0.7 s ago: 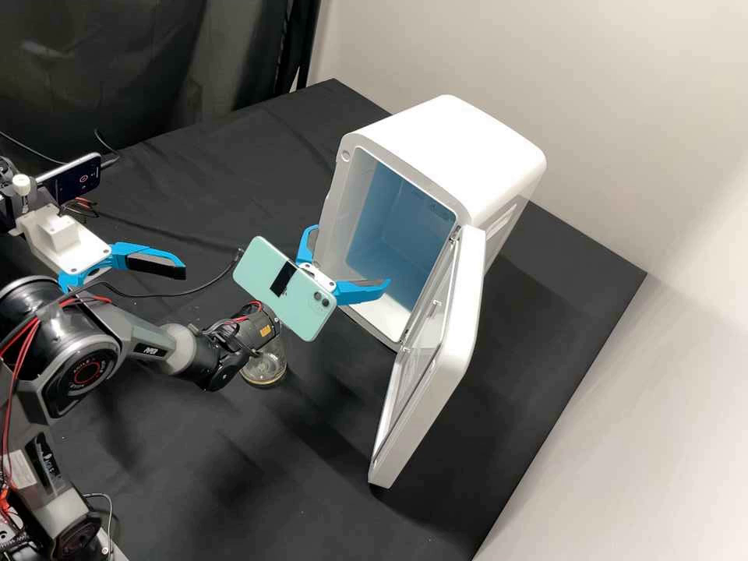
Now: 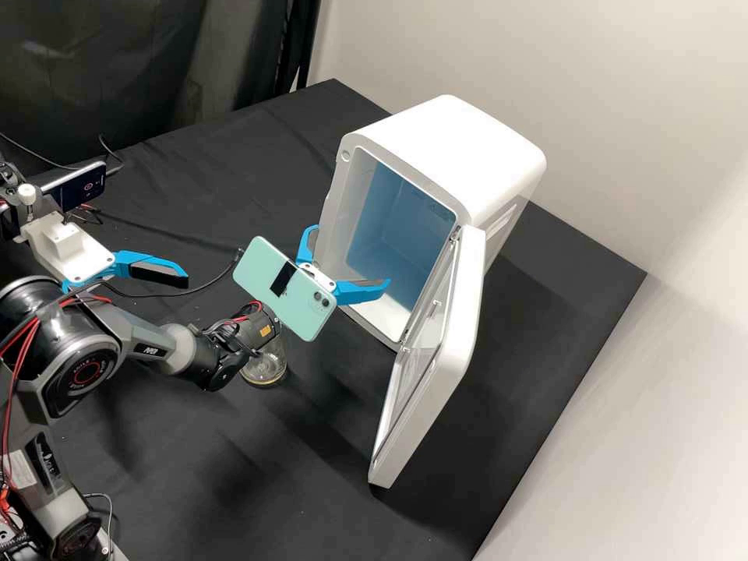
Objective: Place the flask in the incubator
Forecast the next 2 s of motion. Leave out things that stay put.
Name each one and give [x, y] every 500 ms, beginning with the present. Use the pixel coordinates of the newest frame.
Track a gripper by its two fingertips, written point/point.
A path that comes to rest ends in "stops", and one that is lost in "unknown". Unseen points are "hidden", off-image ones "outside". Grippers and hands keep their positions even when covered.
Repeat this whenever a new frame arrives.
robot's left gripper: [83, 336]/[181, 274] [58, 311]/[154, 257] [68, 285]/[154, 236] [88, 272]/[160, 225] [110, 261]/[170, 214]

